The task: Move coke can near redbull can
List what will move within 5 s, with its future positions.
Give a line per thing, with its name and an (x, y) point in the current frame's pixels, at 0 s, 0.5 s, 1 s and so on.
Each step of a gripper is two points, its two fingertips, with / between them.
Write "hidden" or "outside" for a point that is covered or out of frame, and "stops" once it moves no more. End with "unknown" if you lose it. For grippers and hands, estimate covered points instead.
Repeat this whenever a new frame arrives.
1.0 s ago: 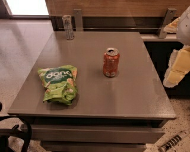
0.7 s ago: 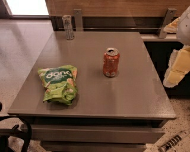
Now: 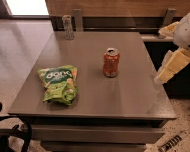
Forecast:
red coke can: (111, 63) (111, 63) (111, 63) (111, 63) (111, 63) (111, 63) (111, 63) (111, 62) (111, 62) (111, 58) (112, 46)
robot gripper: (156, 81)/(159, 32) (142, 81)/(149, 36) (127, 80)/(138, 40) (116, 79)/(130, 44) (113, 77)/(127, 45) (109, 76)/(124, 45) (106, 73)/(120, 47) (105, 65)/(113, 52) (104, 64)/(112, 53) (105, 60)/(111, 50) (107, 47)/(112, 38)

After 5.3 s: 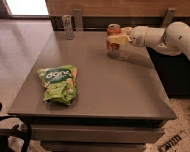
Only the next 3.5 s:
red coke can: (113, 38) (108, 31) (97, 27) (89, 28) (84, 30) (81, 32) stops
robot gripper: (108, 38)/(113, 30) (102, 31)/(107, 24) (92, 28)/(97, 21) (83, 28)/(89, 21) (78, 30)/(84, 23) (75, 32)/(81, 24) (74, 32)/(81, 23) (73, 32)/(82, 22)

